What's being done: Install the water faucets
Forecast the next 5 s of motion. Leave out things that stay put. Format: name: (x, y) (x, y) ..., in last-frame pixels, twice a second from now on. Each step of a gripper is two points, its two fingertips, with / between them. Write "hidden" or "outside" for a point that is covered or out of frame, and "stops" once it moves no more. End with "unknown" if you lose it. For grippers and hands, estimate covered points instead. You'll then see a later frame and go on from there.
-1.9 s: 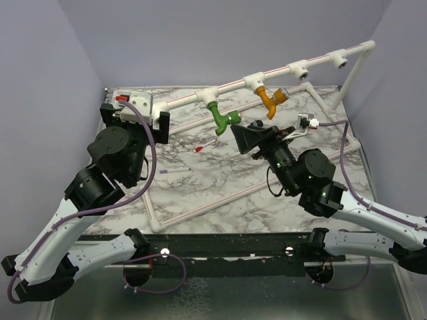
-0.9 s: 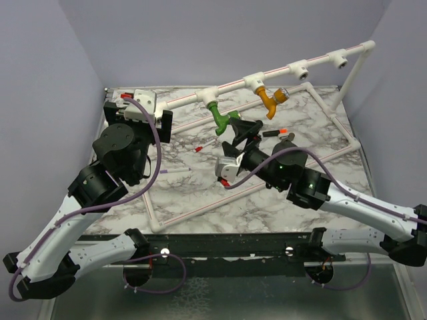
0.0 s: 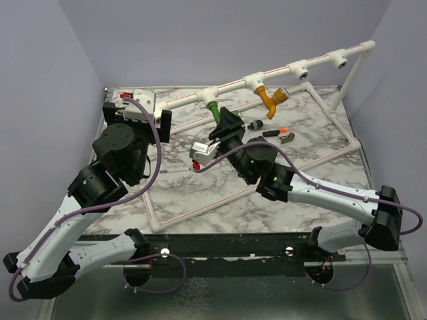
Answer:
green faucet: (223, 118) (222, 118) (218, 119) (215, 120) stops
robot's left gripper: (127, 108)/(162, 113) (127, 108)/(162, 113) (124, 108)/(159, 113) (120, 109)/(155, 113) (117, 110)/(153, 113) (119, 109)/(155, 113) (127, 108)/(161, 113) (130, 107)/(164, 112) (130, 107)/(165, 112) (125, 107)/(160, 112) (123, 107)/(158, 112)
robot's right gripper: (218, 117)/(220, 109) (216, 116)/(220, 111) (208, 119)/(216, 115) (208, 116)/(213, 117) (209, 114)/(210, 118) (212, 111)/(215, 122) (225, 114)/(236, 123) (234, 119)/(258, 109) (228, 135)/(242, 110) (218, 134)/(221, 114) (214, 120)/(215, 107)

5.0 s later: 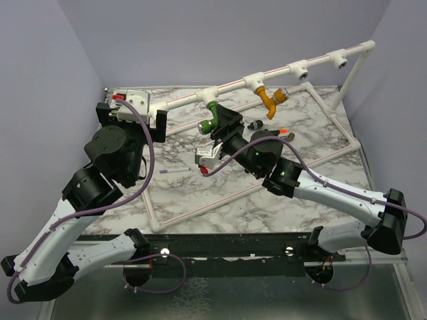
green faucet: (214, 120) (213, 121) (211, 122) (207, 121) stops
orange faucet: (272, 101) (272, 103) (270, 104) (266, 103) stops
robot's left gripper: (123, 107)/(158, 112) (122, 108)/(157, 112) (118, 109)/(154, 113) (112, 111)/(149, 114) (112, 111)/(148, 114) (112, 111)/(148, 115) (113, 111)/(149, 115) (113, 111)/(149, 115) (113, 112)/(149, 115) (117, 111)/(153, 115) (121, 110)/(156, 114)
robot's right gripper: (214, 120)/(215, 107) (213, 118)/(214, 113) (212, 121)/(218, 114) (206, 124)/(214, 117) (204, 128)/(222, 112) (206, 128)/(217, 106) (202, 129)/(204, 112) (201, 119)/(201, 114) (200, 121)/(203, 113) (200, 125)/(207, 112) (203, 135)/(215, 113)

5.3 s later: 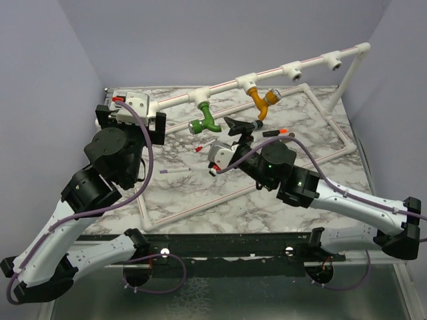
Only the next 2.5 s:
robot's right gripper: (211, 144)/(223, 119) (239, 149)/(261, 126) (262, 155)/(286, 143) (285, 154)/(309, 153) (291, 148)/(314, 150) (290, 148)/(312, 149)

